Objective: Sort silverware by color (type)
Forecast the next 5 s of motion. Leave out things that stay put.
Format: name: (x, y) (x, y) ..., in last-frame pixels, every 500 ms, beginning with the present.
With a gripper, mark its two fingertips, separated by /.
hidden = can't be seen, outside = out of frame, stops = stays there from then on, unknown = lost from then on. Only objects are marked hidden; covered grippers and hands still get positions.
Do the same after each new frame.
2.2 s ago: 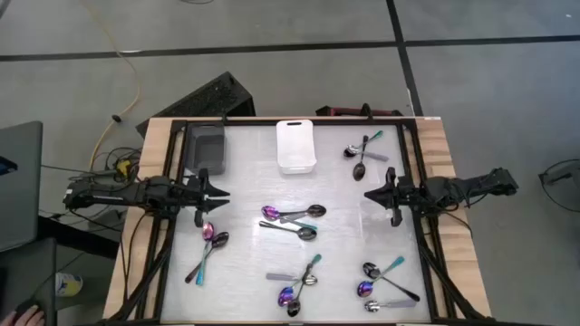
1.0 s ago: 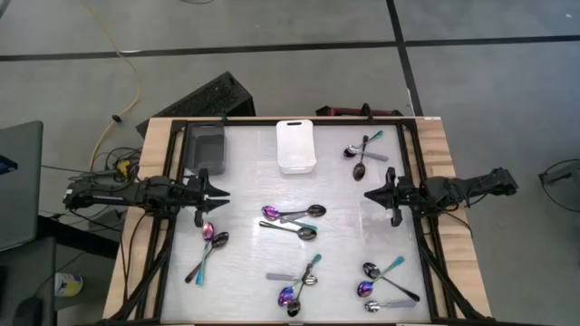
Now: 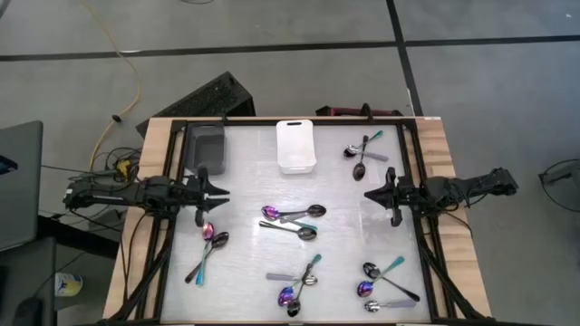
robot's left gripper: (230, 193)/(230, 199) (227, 176)/(228, 181) (251, 184)/(252, 190) (292, 195)/(292, 201) (308, 204)/(306, 214) (306, 206)/(304, 216) (308, 210)/(307, 215) (311, 209)/(311, 212) (310, 208)/(310, 209) (302, 202)/(300, 210) (299, 201)/(298, 209)
robot's right gripper: (364, 195)/(364, 193) (364, 194)/(364, 193) (367, 179)/(367, 178) (362, 183)/(363, 182) (362, 188)/(362, 187) stops

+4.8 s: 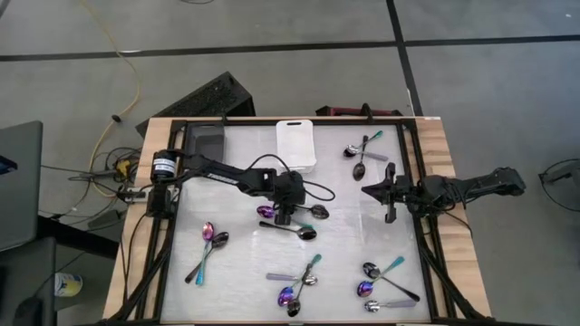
black spoon: (303, 209) (305, 207) (314, 178) (299, 133) (298, 141) (296, 143) (296, 148) stops
robot's left gripper: (299, 200)/(298, 208) (301, 204)/(301, 205) (310, 176)/(310, 176) (300, 135)/(300, 135) (298, 143)/(298, 143) (295, 145)/(295, 145) (294, 145)/(296, 145) (300, 133)/(304, 135) (296, 138)/(300, 142) (288, 163)/(289, 169) (286, 170)/(286, 177)
robot's right gripper: (361, 189)/(362, 188) (361, 189)/(362, 188) (361, 189)/(361, 188) (362, 188)/(362, 186) (362, 189)/(362, 188) (362, 189)/(362, 188) (362, 189)/(362, 188) (362, 189)/(362, 188) (360, 179)/(362, 172) (366, 156)/(374, 148) (370, 160)/(374, 152)

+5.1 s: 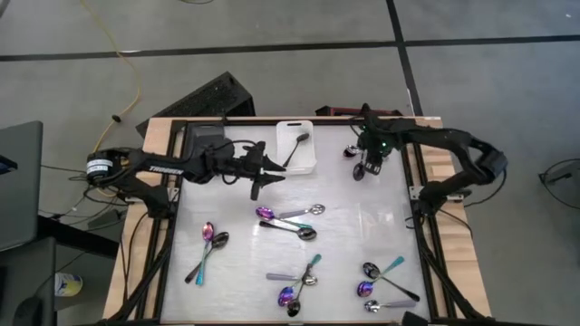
silver spoon with gray handle: (368, 154) (368, 154) (373, 149) (374, 174) (374, 206) hidden hidden hidden hidden (381, 224) (381, 224)
robot's left gripper: (286, 169)/(285, 176) (284, 168)/(283, 174) (283, 170)/(282, 176) (271, 172)/(272, 177) (273, 177)/(273, 183) (274, 179)/(274, 185) (275, 178)/(275, 184) (276, 178)/(276, 184) (278, 178)/(278, 184) (280, 183)/(280, 189) (275, 206)/(274, 212)
robot's right gripper: (370, 161)/(373, 153) (367, 160)/(370, 151) (372, 151)/(373, 149) (364, 169)/(366, 167) (374, 215)/(376, 214) (377, 225)/(382, 222) (374, 226)/(383, 221) (365, 262)/(370, 254) (377, 293)/(376, 283) (390, 306)/(391, 296) (389, 308)/(390, 299)

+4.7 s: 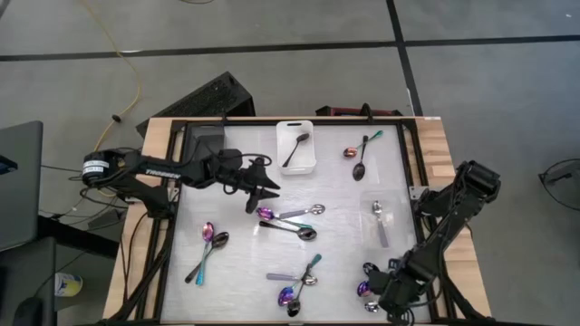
robot's left gripper: (281, 189)/(280, 195) (263, 209)/(262, 215) (228, 227)/(231, 231) (217, 245)/(220, 250) (216, 247)/(218, 253) (215, 251)/(217, 257) (217, 248)/(220, 254) (227, 241)/(229, 247) (234, 232)/(236, 238) (235, 230)/(237, 236) (237, 226)/(239, 232)
robot's right gripper: (392, 308)/(393, 298) (383, 304)/(383, 295) (362, 291)/(360, 282) (358, 286)/(355, 278) (352, 280)/(351, 272) (356, 270)/(354, 262) (362, 209)/(361, 206) (364, 175)/(364, 174) (362, 144)/(363, 143) (365, 149)/(365, 141) (361, 152)/(360, 145)

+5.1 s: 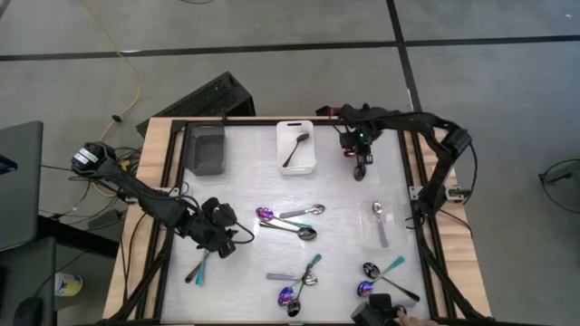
iridescent spoon: (362, 146) (363, 142) (359, 139) (316, 160) (288, 185) (283, 184) (276, 176) (247, 158) (218, 141) (207, 138) (208, 143)
robot's left gripper: (237, 225)/(239, 232) (242, 218)/(244, 225) (262, 196)/(263, 203) (283, 180)/(283, 187) (288, 190)/(287, 197) (287, 191)/(286, 193) (284, 184)/(284, 184) (225, 129)/(225, 129) (206, 135)/(206, 135) (203, 150)/(203, 150) (204, 154)/(204, 154)
robot's right gripper: (360, 153)/(359, 146) (361, 151)/(361, 151) (353, 138)/(353, 137) (311, 159)/(311, 159) (282, 188)/(282, 187) (279, 182)/(279, 181) (284, 184)/(282, 176) (293, 183)/(290, 170) (294, 192)/(291, 179) stops

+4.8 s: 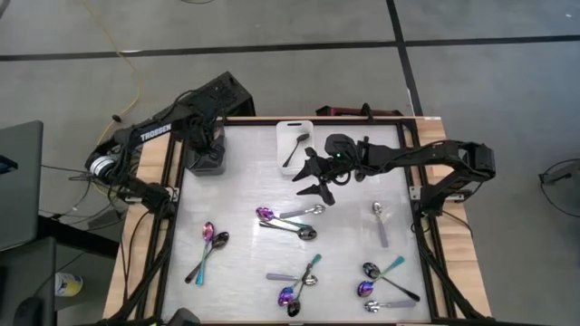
robot's left gripper: (205, 154)/(205, 154) (203, 153)/(204, 154) (204, 147)/(207, 150) (232, 149)/(235, 153) (285, 191)/(284, 197) (306, 202)/(305, 211) (308, 206)/(307, 217) (306, 209)/(305, 218) (307, 208)/(307, 209) (307, 195)/(307, 195) (305, 201)/(305, 205)
robot's right gripper: (296, 194)/(292, 181) (296, 194)/(292, 181) (298, 196)/(294, 183) (314, 209)/(313, 197) (324, 209)/(325, 198) (332, 212)/(333, 200) stops

